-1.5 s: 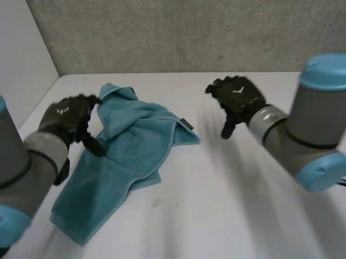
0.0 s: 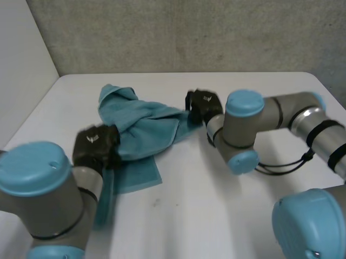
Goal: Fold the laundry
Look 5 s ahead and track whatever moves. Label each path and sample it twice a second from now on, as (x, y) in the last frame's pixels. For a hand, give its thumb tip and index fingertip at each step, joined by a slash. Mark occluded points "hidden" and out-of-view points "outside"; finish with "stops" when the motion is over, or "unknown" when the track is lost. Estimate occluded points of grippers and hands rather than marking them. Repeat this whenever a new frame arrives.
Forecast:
teal towel: (136, 141) (169, 134) (174, 149) (174, 154) (174, 155) (174, 156) (189, 78) (176, 103) (177, 123) (174, 122) (180, 144)
left robot hand: (117, 163)/(117, 147) (95, 104)/(99, 87) (103, 116)/(108, 100) (99, 129)/(104, 112) (96, 134)/(101, 117) (95, 144)/(99, 127) (73, 40)/(78, 24) (84, 118)/(90, 104) (91, 154)/(96, 122) (63, 155)/(72, 132) (41, 172)/(59, 143)
right robot hand: (194, 122)/(188, 108) (285, 75)/(277, 61) (282, 117)/(271, 84) (272, 145)/(250, 103) (269, 146)/(247, 122) (269, 134)/(255, 119) (319, 21)/(315, 5) (284, 110)/(279, 95) (302, 135)/(297, 122) (302, 138)/(297, 125) (323, 179)/(308, 157)

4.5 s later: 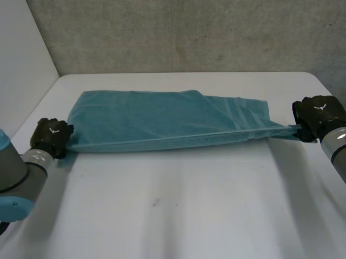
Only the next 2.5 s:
teal towel: (174, 122) (180, 144) (184, 138) stops
left robot hand: (63, 155)/(72, 132) (41, 172)/(59, 143) (81, 127)/(90, 110) (89, 109)/(100, 76) (79, 132)/(88, 84) (84, 145)/(90, 96)
right robot hand: (302, 138)/(297, 125) (323, 179)/(308, 157) (303, 137)/(293, 119) (299, 110)/(298, 70) (309, 146)/(299, 108) (305, 155)/(291, 129)

